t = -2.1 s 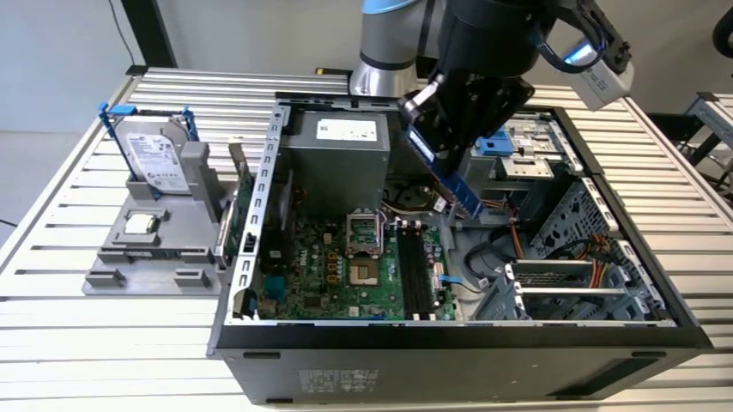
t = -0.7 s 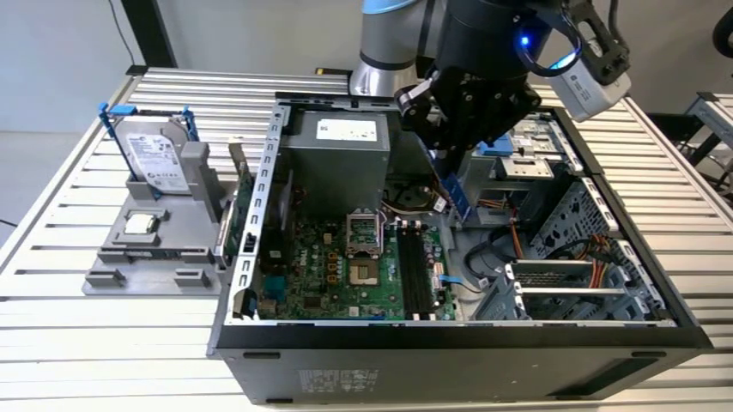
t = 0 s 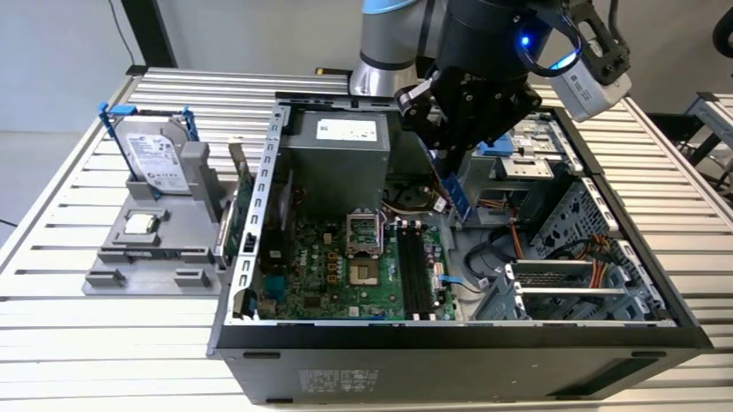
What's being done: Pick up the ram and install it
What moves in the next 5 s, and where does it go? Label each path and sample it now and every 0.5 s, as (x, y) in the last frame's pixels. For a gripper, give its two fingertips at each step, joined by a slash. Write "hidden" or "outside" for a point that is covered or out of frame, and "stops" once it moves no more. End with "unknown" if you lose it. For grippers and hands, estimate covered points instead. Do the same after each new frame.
blue RAM stick: (444, 176) (444, 176) (444, 179) (443, 186) (444, 193) (446, 199) (448, 206) (447, 212) (446, 217) (443, 222) (442, 228)
gripper: (445, 170)/(445, 170) (445, 170)/(445, 170) (444, 172)/(444, 172) (443, 178)/(443, 178) (443, 184)/(443, 184) (445, 190)/(445, 190) (447, 196)/(447, 196) (446, 201)/(446, 201) (444, 207)/(444, 207) (442, 212)/(442, 212) (441, 215)/(441, 215)

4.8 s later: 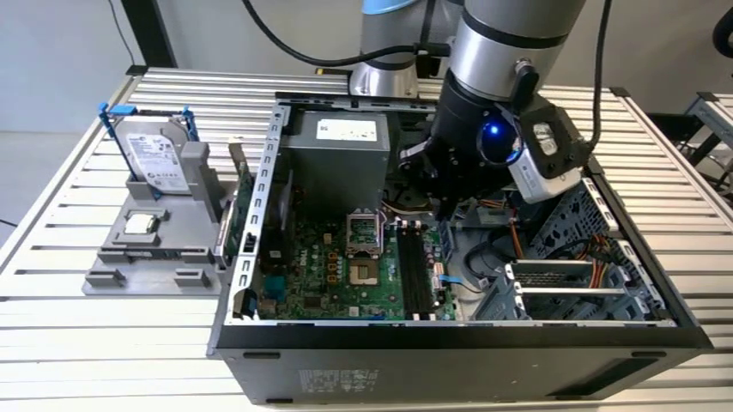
blue RAM stick: (442, 225) (441, 231) (441, 236) (440, 242) (439, 247) (440, 252) (439, 256) (438, 260) (436, 264) stops
gripper: (442, 215)/(442, 215) (441, 217)/(441, 217) (440, 226)/(440, 226) (439, 233)/(439, 233) (439, 238)/(439, 238) (441, 242)/(441, 242) (442, 246)/(442, 246) (440, 251)/(440, 251) (439, 254)/(439, 254) (437, 258)/(437, 258) (435, 261)/(435, 261)

